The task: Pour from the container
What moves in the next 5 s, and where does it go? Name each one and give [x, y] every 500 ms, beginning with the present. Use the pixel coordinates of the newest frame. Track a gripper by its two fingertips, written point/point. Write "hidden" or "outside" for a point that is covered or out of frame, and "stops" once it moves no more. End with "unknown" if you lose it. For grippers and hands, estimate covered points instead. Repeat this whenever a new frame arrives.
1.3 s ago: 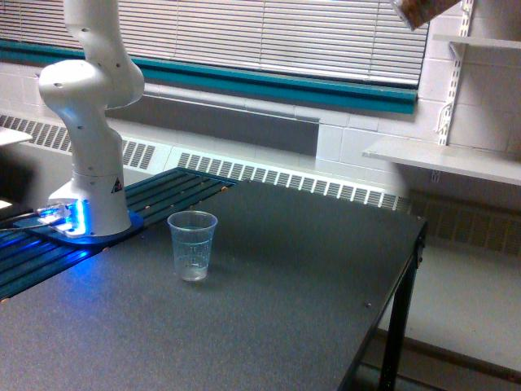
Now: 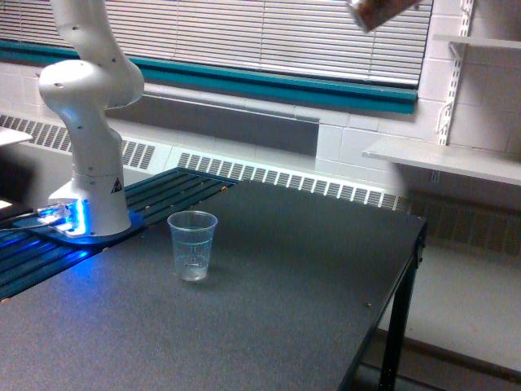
clear plastic container: [383, 2] [335, 2] [289, 15] [243, 47] [218, 73] [201, 89] [195, 98] [194, 106] [193, 115] [191, 119] [185, 119]
pile of brown almonds: [384, 9] [335, 10] [289, 24] [236, 62] [212, 88] [195, 103] [189, 110] [189, 118] [188, 125] [187, 129] [179, 128]
gripper: outside outside [287, 15]/[289, 17] [243, 50]/[245, 51] [212, 87]/[214, 87] [198, 93]/[200, 94] [190, 105]/[192, 106] [188, 124]/[190, 124] [192, 119]/[194, 119] [190, 123]/[192, 123] [184, 123]/[186, 123]

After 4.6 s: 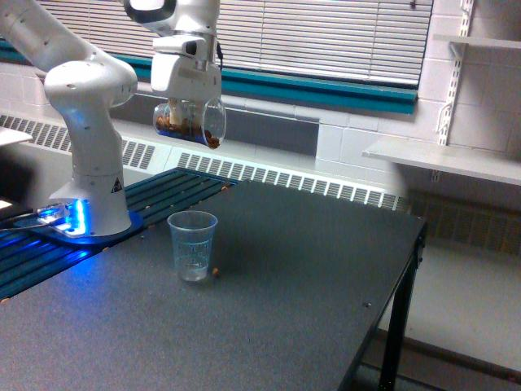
clear plastic container: [190, 121] [183, 118] [177, 120] [172, 122] [166, 124] [160, 125] [160, 131] [160, 135] [159, 136] [157, 137] [154, 138]
pile of brown almonds: [186, 130] [177, 128] [172, 130] [166, 131] [160, 133] [156, 134] [157, 142] [158, 146] [185, 245] [193, 268] [193, 266]
gripper: [189, 123]/[191, 124] [182, 122]/[184, 122] [170, 121]/[173, 121] [168, 124]/[170, 124] [162, 125]/[165, 125] [157, 125]/[159, 125] [156, 132]/[159, 133] [157, 136]/[160, 136] [156, 138]/[159, 138] [154, 139]/[157, 139] [151, 138]/[154, 138]

